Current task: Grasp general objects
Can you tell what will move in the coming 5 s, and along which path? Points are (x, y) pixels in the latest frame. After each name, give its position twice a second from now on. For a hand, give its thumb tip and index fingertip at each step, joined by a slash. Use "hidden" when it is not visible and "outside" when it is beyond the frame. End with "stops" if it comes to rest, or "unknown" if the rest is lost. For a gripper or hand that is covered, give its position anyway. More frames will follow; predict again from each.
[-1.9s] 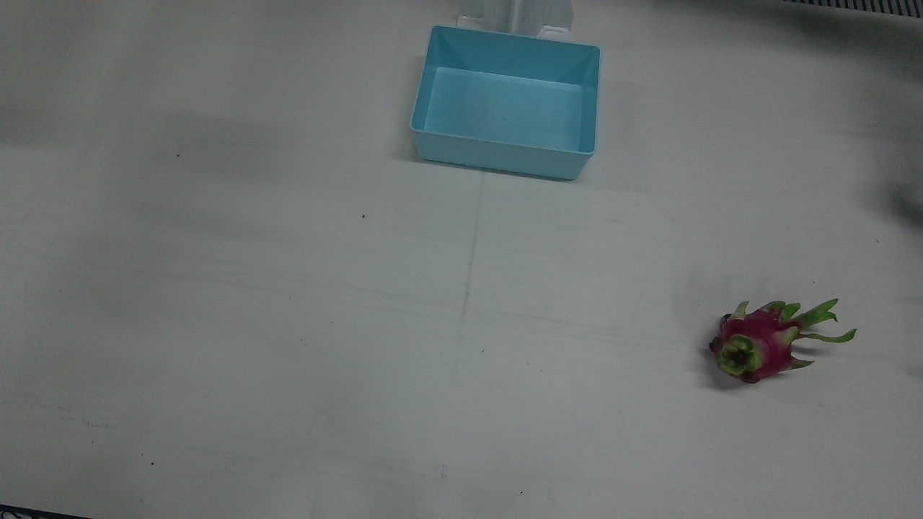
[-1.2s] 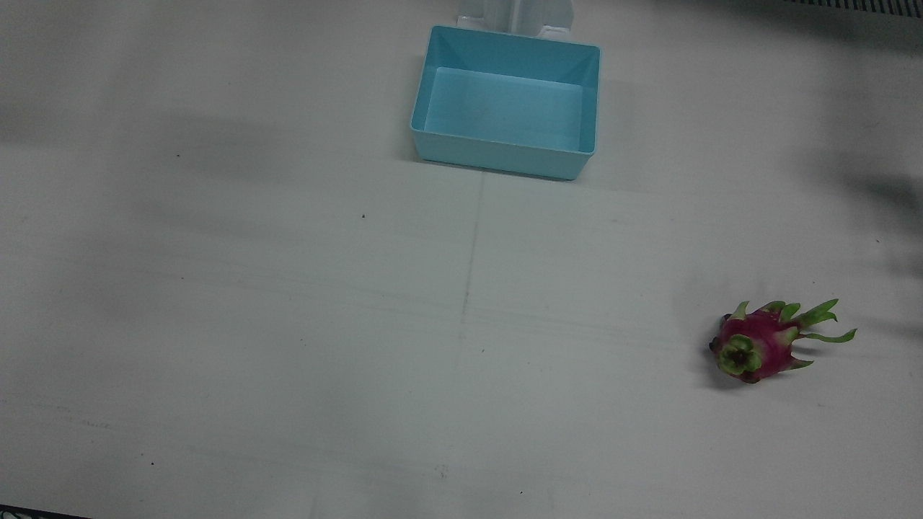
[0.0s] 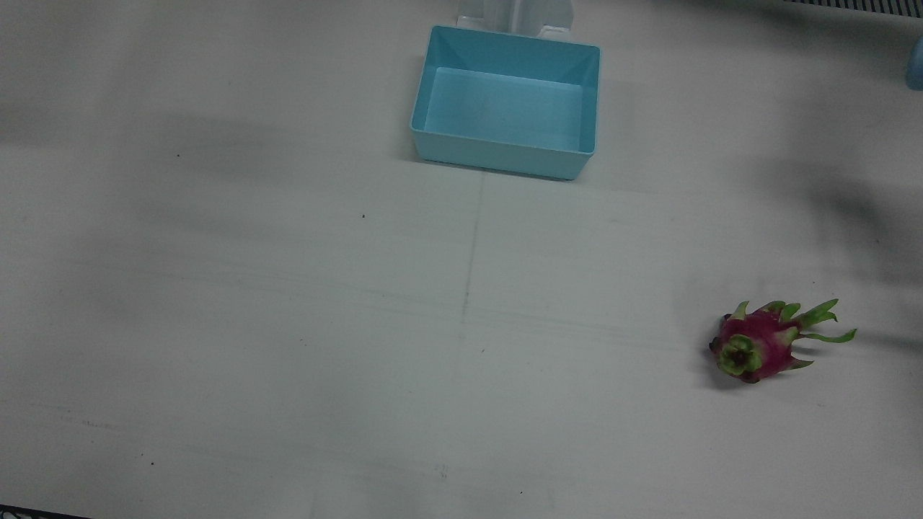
white five-fingered robot hand: outside outside outside (847, 278)/(916, 405) (815, 276)/(882, 404) (783, 274)/(848, 402) (757, 272)/(821, 399) (747, 278)/(814, 404) (736, 283)/(808, 408) (725, 288)/(802, 412) (721, 291)/(798, 412)

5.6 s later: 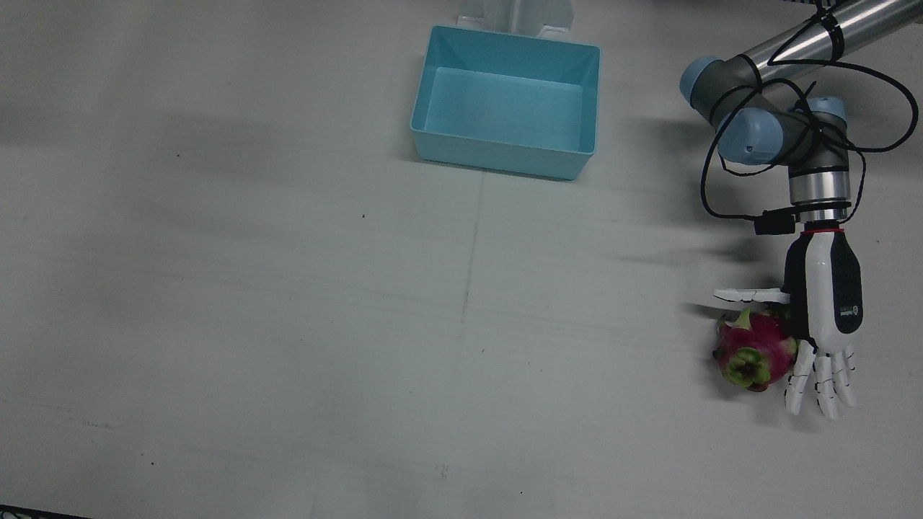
pink dragon fruit: (757, 347) (751, 346) (749, 347) (747, 347) (739, 341) (729, 333) (718, 324) (693, 289) (667, 255) (624, 191) (553, 85)
white five-fingered robot hand: (715, 294)/(793, 412) (708, 299)/(787, 417) (706, 302)/(783, 415) (704, 304)/(780, 412) (703, 308)/(770, 397) (701, 313)/(759, 380) (699, 317)/(748, 363) (694, 265)/(694, 333) (688, 213)/(640, 303) (661, 145)/(579, 241) (600, 54)/(507, 130)

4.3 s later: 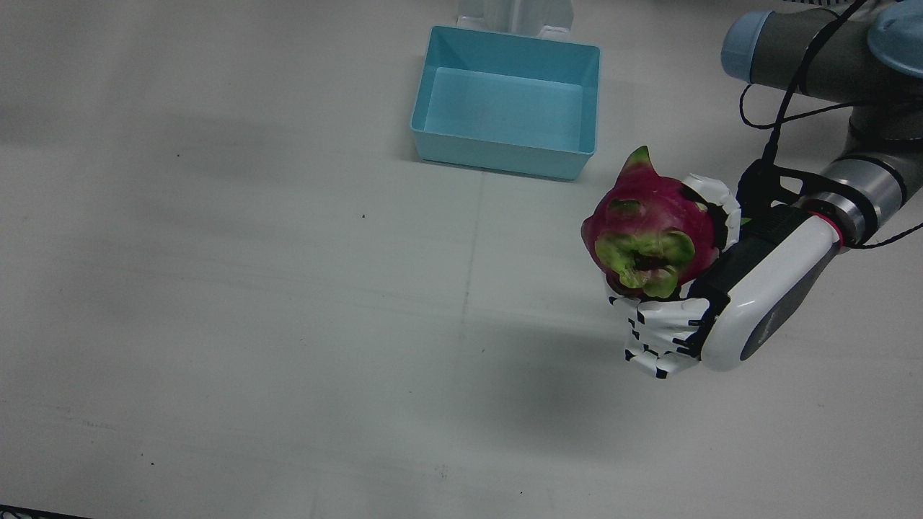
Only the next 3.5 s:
pink dragon fruit: (652, 234) (581, 128) (511, 22) (499, 10) (498, 15) (513, 45) (529, 74) (538, 92)
white five-fingered robot hand: (685, 182)/(607, 285) (624, 91)/(536, 174) (564, 0)/(464, 63) (549, 0)/(449, 32) (537, 0)/(434, 17) (533, 0)/(420, 26) (528, 0)/(405, 35) (525, 0)/(397, 40)

